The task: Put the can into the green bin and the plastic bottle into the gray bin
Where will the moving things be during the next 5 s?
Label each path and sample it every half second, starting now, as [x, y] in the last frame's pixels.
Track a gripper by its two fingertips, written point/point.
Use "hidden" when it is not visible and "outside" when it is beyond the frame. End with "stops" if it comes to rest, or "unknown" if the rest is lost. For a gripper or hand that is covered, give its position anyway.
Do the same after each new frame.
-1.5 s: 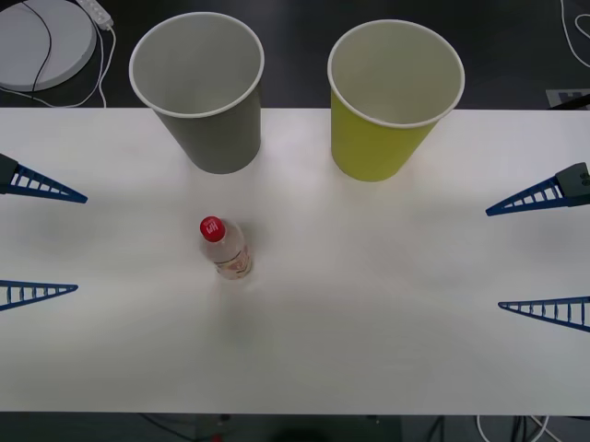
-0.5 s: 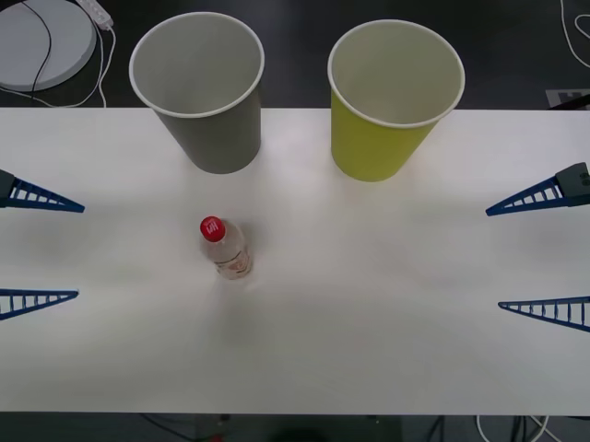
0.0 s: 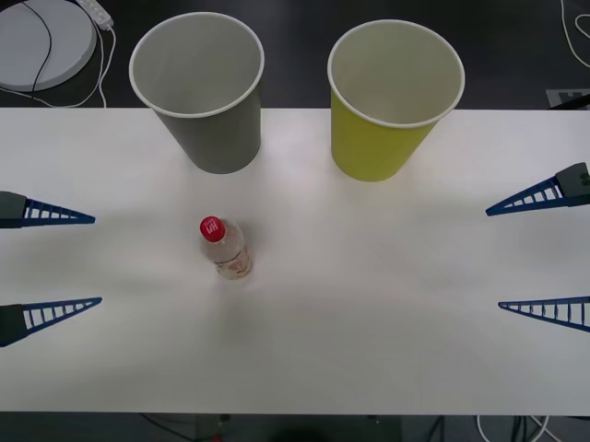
robot's left gripper: [99, 298]/[95, 224] [128, 300]/[114, 232] [153, 304]/[135, 240] [185, 298]/[164, 237] [207, 288]/[183, 230] [226, 279]/[200, 222] [247, 270]/[218, 216] [261, 264]/[231, 212] [258, 259]/[236, 220] [250, 244]/[244, 233] [251, 241]/[244, 229]

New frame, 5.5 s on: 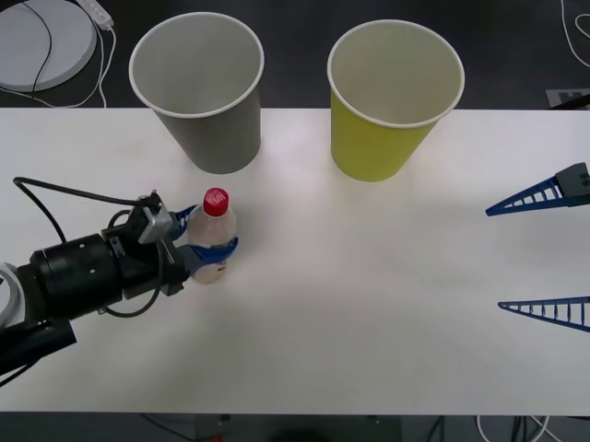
clear plastic bottle with red cap: [212, 237] [175, 230] [139, 215] [100, 199] [61, 181] [29, 148] [6, 114] [14, 81] [30, 52] [58, 35] [81, 21]
robot's left gripper: [234, 232]/[226, 220] [200, 224]/[192, 212] [164, 206]/[155, 195] [137, 189]/[128, 179] [93, 177]/[84, 166] [54, 151]/[45, 140] [33, 116]/[24, 104] [47, 84]/[39, 72] [70, 55]/[63, 43] [102, 29]/[94, 19] [125, 9]/outside

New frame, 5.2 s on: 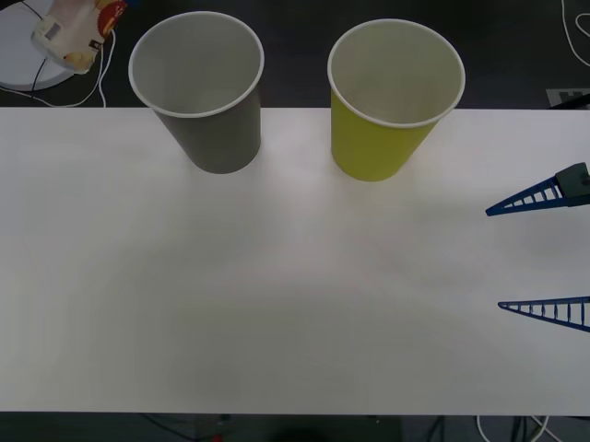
clear plastic bottle with red cap: [88, 17] [109, 11] [144, 9] [165, 9] [169, 10] [186, 32] [221, 85] [221, 109] [220, 100] [219, 91] [217, 91]
robot's left gripper: outside outside outside outside outside [218, 0]/outside [224, 11]/outside [221, 12]/outside [201, 30]/outside [164, 55]/[134, 11] [145, 100]/[122, 54]

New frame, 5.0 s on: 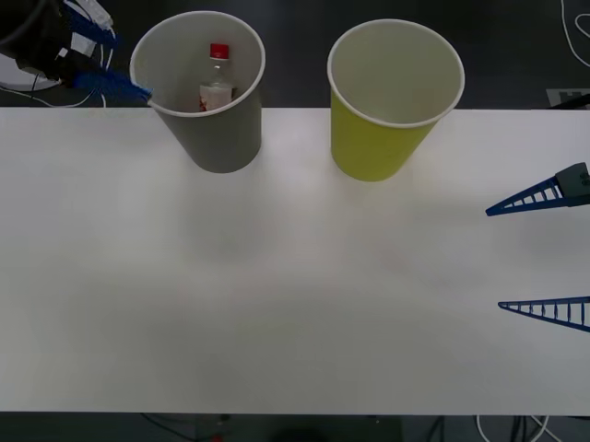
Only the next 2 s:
robot's left gripper: [145, 100]/[122, 54] [137, 155]/[122, 100] [123, 224]/[118, 150] [101, 271]/[106, 187] [95, 290]/[102, 202]

